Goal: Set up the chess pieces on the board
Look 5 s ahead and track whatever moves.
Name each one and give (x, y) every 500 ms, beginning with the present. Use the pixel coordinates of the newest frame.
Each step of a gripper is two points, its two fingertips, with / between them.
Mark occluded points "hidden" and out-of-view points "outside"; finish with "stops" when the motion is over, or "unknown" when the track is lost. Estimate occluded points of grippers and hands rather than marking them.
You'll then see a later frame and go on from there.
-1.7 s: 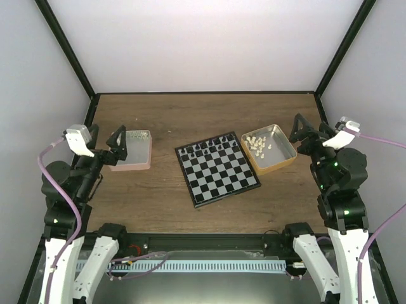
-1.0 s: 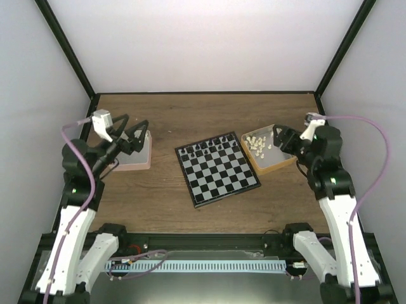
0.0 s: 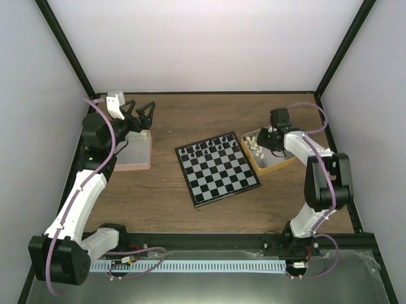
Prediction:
white chess bishop: (252, 142) (252, 142) (252, 142) (225, 144) hidden hidden hidden hidden hidden hidden hidden
robot's left gripper: (134, 101)/(154, 103) (133, 101)/(152, 103) (131, 102)/(151, 103) (130, 102)/(151, 103) (127, 102)/(148, 103) (123, 102)/(144, 102) stops
robot's right gripper: (259, 141)/(264, 143) (256, 140)/(259, 141) (257, 139)/(258, 140) (233, 130)/(235, 130) (200, 162)/(201, 162) (201, 190)/(202, 189) (201, 190)/(209, 186) (204, 188)/(208, 187) (212, 190)/(213, 190) (212, 190)/(214, 190) (211, 190)/(219, 189)

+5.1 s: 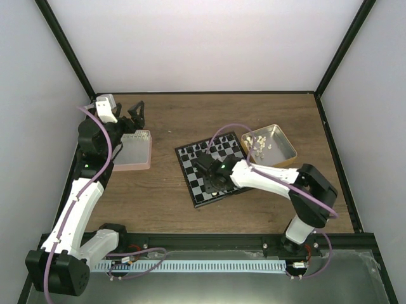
robot's right gripper: (210, 185)/(220, 184) (251, 141)/(259, 144) (260, 134)/(264, 136) (262, 135)/(266, 136) (263, 137)/(265, 137) (263, 138)/(264, 138) (264, 126)/(265, 127) (243, 156)/(244, 156) (238, 187)/(240, 187) (236, 183)/(238, 183) (235, 181)/(236, 181)

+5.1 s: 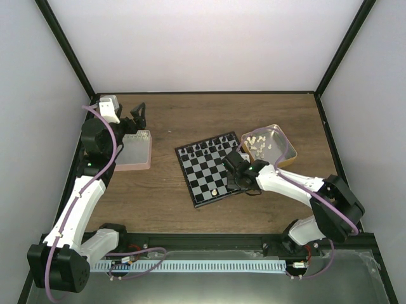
robot's right gripper: (236, 181)/(237, 181) (236, 181)/(238, 181) (234, 181)/(240, 182) (246, 150)/(255, 153) (260, 144)/(263, 145) (257, 148)/(260, 149) (257, 148)/(261, 149) (257, 150)/(259, 151) (260, 139)/(262, 140) (249, 166)/(251, 167) (254, 178)/(256, 179)

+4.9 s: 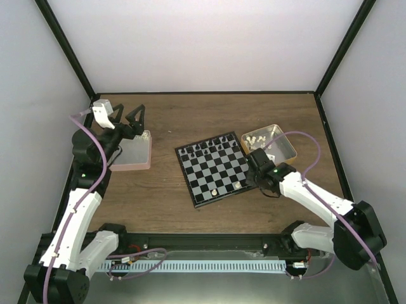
robot's right gripper: (254, 178)/(256, 179) (252, 180)/(254, 180) (251, 177)/(253, 178) (250, 169)/(260, 171) (264, 138)/(269, 140) (259, 146)/(263, 147) (259, 149)/(261, 150) (260, 147)/(261, 147) (254, 145)/(255, 145) (237, 161)/(238, 161) (233, 168)/(238, 168)

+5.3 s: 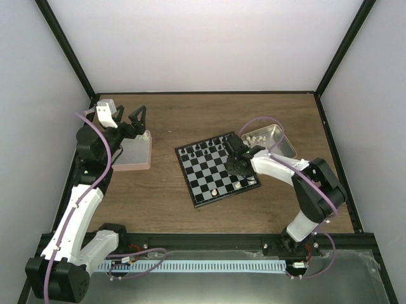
robot's right gripper: (234, 169)/(238, 169) (235, 167)/(236, 167) (241, 168)/(242, 168) (246, 174)/(248, 174) (246, 172)/(249, 173) (256, 150)/(263, 152) (271, 144)/(276, 146) (269, 144)/(272, 145) (271, 143)/(272, 144) (254, 136)/(256, 136) (242, 160)/(243, 160)

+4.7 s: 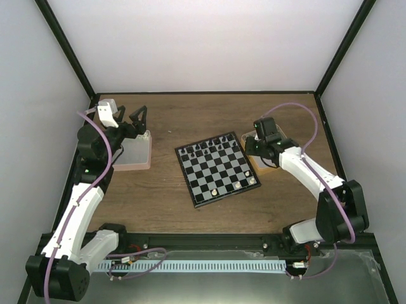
robot's right gripper: (249, 146)/(250, 146) (238, 167)/(239, 167) (239, 176)/(240, 176) (239, 175)/(241, 175) (239, 175)/(242, 175) (240, 163)/(247, 164) (262, 139)/(274, 143) (265, 145)/(272, 148) (265, 144)/(268, 145) stops

